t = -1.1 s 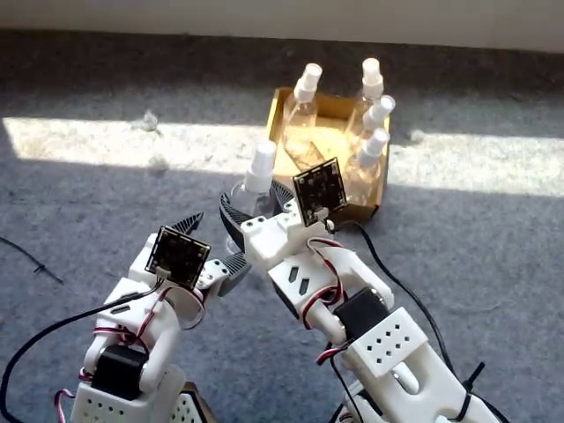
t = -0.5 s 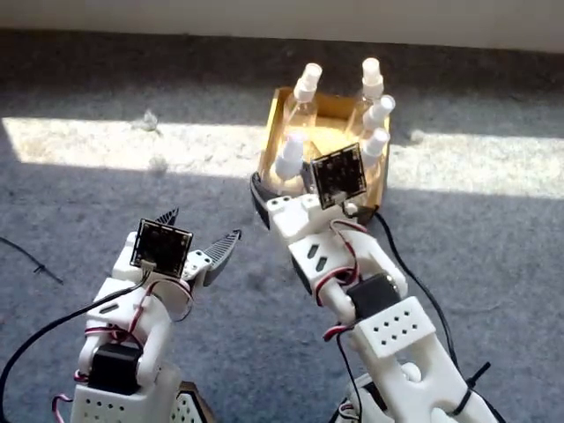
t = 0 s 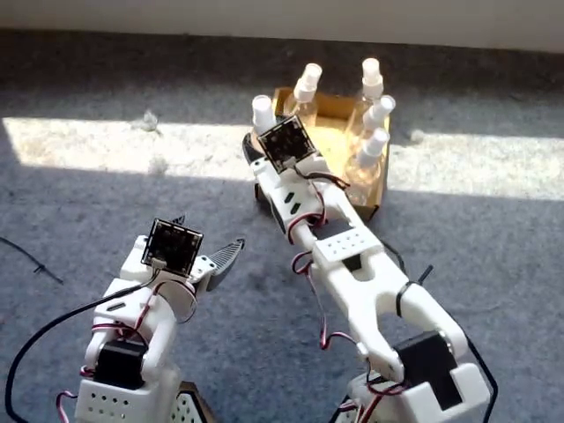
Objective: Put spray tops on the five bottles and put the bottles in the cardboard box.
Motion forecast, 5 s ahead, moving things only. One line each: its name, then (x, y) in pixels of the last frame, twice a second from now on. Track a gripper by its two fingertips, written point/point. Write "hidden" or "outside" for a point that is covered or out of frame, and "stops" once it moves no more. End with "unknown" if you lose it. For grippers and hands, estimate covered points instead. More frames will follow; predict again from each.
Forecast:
clear spray bottle with white top: (269, 145) (295, 139) (296, 139) (295, 142) (294, 145) (293, 148) stops
left gripper: (184, 216)/(244, 239) (184, 216)/(244, 239) (184, 216)/(244, 239) (184, 216)/(244, 239) (185, 217)/(244, 240) (185, 218)/(244, 241) (185, 218)/(244, 241) (185, 218)/(244, 241) (185, 218)/(244, 241) (186, 219)/(244, 244) (185, 233)/(219, 247)
right gripper: (248, 133)/(284, 117) (276, 128)/(316, 122) (275, 128)/(316, 123) (273, 131)/(314, 126) (272, 134)/(312, 129) (271, 137)/(310, 132) (264, 146)/(314, 137) (265, 129)/(320, 122) (266, 121)/(322, 114) (281, 60)/(344, 43) (318, 126)/(356, 117)

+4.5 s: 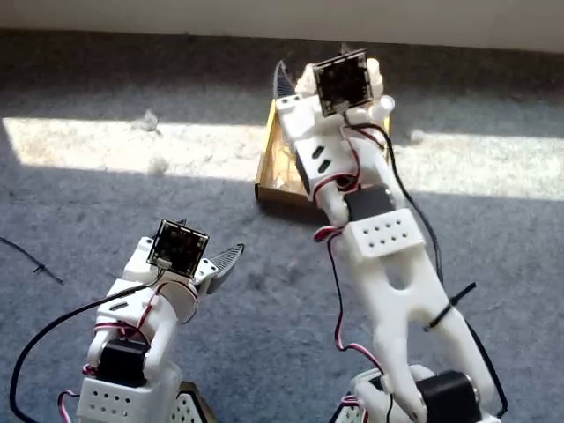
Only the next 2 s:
left gripper: (186, 219)/(244, 244) (185, 233)/(219, 247) (184, 247)/(194, 250) (184, 272)/(189, 273) (183, 295)/(189, 296)
right gripper: (281, 60)/(344, 43) (318, 126)/(356, 117) (354, 192)/(368, 191) (361, 253)/(368, 253) (359, 292)/(366, 291)

